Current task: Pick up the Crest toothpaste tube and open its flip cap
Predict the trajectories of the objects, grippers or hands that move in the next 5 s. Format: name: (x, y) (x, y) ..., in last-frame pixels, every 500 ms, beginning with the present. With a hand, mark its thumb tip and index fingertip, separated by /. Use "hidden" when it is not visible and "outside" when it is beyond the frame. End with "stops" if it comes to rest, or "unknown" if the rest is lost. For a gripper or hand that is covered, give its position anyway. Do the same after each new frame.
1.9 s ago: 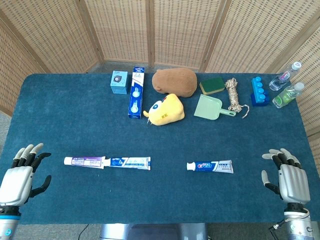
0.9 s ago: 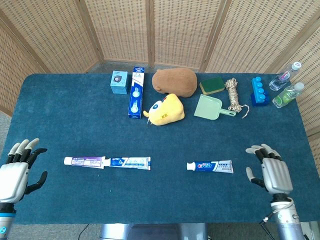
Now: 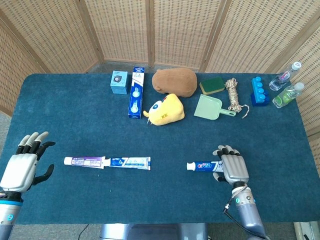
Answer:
blue Crest toothpaste tube: (210, 166) (210, 166) (210, 166) (210, 166) (208, 169) (202, 166) (205, 165) (203, 169) (195, 172) (188, 173) (183, 174)
left robot hand: (53, 165)/(54, 143) (50, 164)/(51, 142) (47, 166)/(49, 143) (45, 166)/(46, 143) (41, 166)/(42, 143) (41, 169)/(42, 146) (57, 166)/(60, 143) (86, 157)/(92, 137) (122, 156)/(130, 138) (148, 159)/(157, 143) (159, 160)/(169, 145)
right robot hand: (214, 173)/(214, 154) (213, 175)/(213, 157) (213, 175)/(211, 158) (217, 173)/(215, 160) (215, 174)/(214, 164) (206, 173)/(209, 164) (209, 172)/(211, 163) (207, 175)/(209, 165) (199, 178)/(202, 168) (192, 180)/(195, 169) (186, 180)/(189, 169)

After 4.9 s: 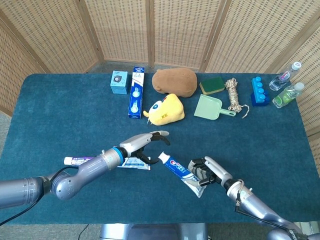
blue Crest toothpaste tube: (183, 174) (183, 173) (184, 173) (185, 172) (187, 169) (188, 166) (195, 166) (194, 168) (207, 160) (215, 160) (219, 161)
left robot hand: (158, 160)/(169, 145) (162, 159)/(170, 149) (162, 158)/(169, 150) (163, 157)/(169, 150) (162, 157)/(168, 150) (162, 157)/(169, 149) (160, 155)/(162, 151) (159, 150)/(162, 145) (130, 145)/(137, 136) (88, 155)/(92, 144) (58, 163)/(61, 150)
right robot hand: (186, 181)/(190, 170) (186, 180)/(189, 169) (187, 180)/(190, 169) (189, 179)/(191, 169) (192, 176)/(194, 166) (194, 172)/(197, 163) (197, 170)/(203, 163) (196, 172)/(201, 164) (209, 165)/(214, 158) (217, 165)/(222, 158) (221, 163)/(225, 158)

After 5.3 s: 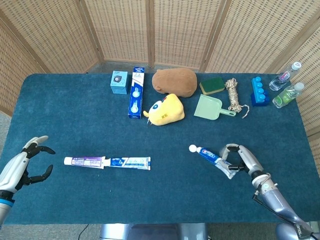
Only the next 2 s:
blue Crest toothpaste tube: (217, 161) (217, 170) stops
left robot hand: (52, 166)/(54, 153) (49, 167)/(51, 154) (44, 176)/(47, 162) (37, 180)/(39, 164) (32, 181)/(33, 164)
right robot hand: (221, 162)/(223, 157) (221, 157)/(224, 140) (234, 160)/(235, 143) (250, 163)/(250, 151) (255, 167)/(255, 156)

